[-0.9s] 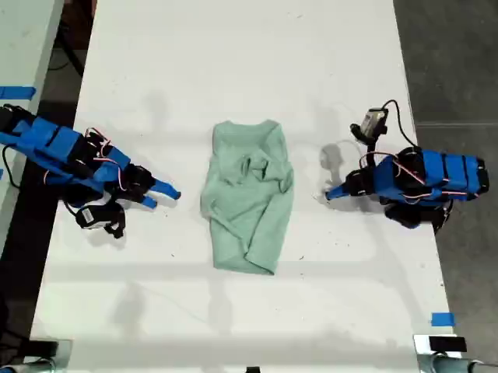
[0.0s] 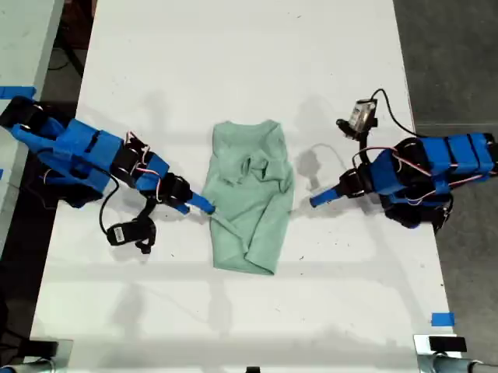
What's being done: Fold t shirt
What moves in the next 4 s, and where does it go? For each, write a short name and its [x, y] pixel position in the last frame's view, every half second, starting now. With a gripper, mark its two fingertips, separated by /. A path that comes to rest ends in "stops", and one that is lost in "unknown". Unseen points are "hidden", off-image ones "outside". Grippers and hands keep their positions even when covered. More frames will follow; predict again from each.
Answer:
mint green t-shirt: [248, 196] [247, 197] [246, 199] [247, 210] [245, 210] [243, 205] stops
robot's left gripper: [193, 213]/[208, 214] [220, 242]/[237, 247] [217, 255]/[226, 258] [227, 261]/[227, 261] [243, 235]/[244, 235] [241, 194]/[261, 192] [182, 158]/[192, 150] [170, 177]/[171, 176] [171, 174]/[177, 169]
robot's right gripper: [327, 198]/[315, 201] [291, 227]/[276, 233] [273, 246]/[263, 251] [271, 251]/[269, 252] [263, 214]/[262, 215] [272, 182]/[255, 188] [328, 165]/[317, 163] [335, 181]/[326, 180] [338, 177]/[337, 177]

